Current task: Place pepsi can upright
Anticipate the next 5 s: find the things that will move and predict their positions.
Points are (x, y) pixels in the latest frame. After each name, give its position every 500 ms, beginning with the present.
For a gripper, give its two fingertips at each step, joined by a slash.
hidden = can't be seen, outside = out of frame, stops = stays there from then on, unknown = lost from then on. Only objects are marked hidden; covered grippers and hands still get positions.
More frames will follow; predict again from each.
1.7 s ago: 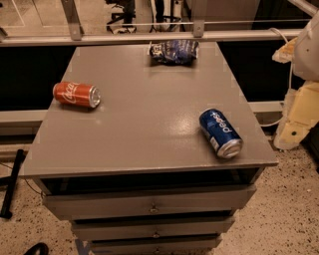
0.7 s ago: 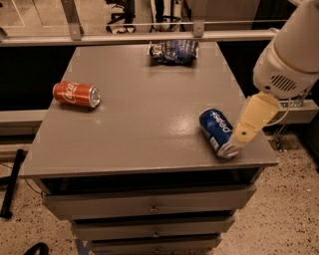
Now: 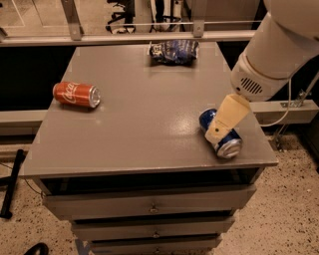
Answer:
blue Pepsi can: (221, 133) (221, 133) (221, 133) (221, 133) (221, 133) (221, 133) (221, 133) (221, 133) (221, 133) (225, 129) (228, 116)
robot gripper: (210, 140)/(241, 81) (205, 133)/(243, 79) (200, 126)/(244, 78) (188, 120)/(251, 91) (175, 121)/(249, 101) (173, 129)/(248, 111) (177, 135)/(251, 116) (183, 138)/(255, 118) (190, 139)/(248, 120) (201, 131)/(238, 115) (205, 115)/(235, 101)

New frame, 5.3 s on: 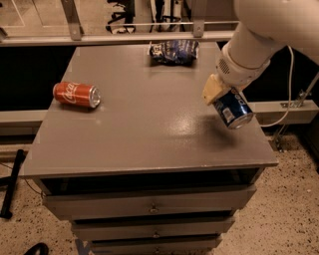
blue Pepsi can: (230, 104) (228, 90) (219, 78) (208, 67) (204, 64) (182, 52) (162, 46) (159, 45) (168, 57) (177, 75) (179, 87)
robot gripper: (206, 102)/(235, 89) (205, 84)/(227, 72) (201, 68)/(216, 58) (189, 56)/(204, 47) (185, 54)/(200, 45) (165, 41)/(179, 32) (145, 36)/(162, 26) (142, 37)/(159, 25) (151, 51)/(166, 36) (161, 71)/(176, 55) (164, 83)/(179, 66)

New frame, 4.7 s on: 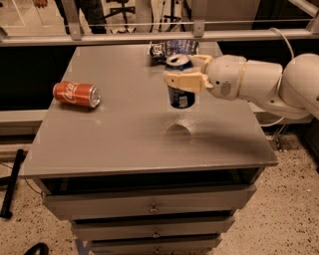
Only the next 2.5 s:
blue Pepsi can: (180, 82) (178, 90) (176, 97) (175, 104) (177, 107) (177, 110)
robot gripper: (165, 78)/(179, 61) (164, 86)/(178, 69) (162, 94)/(177, 77) (162, 103)/(177, 82) (162, 112)/(180, 80) (162, 119)/(181, 78)

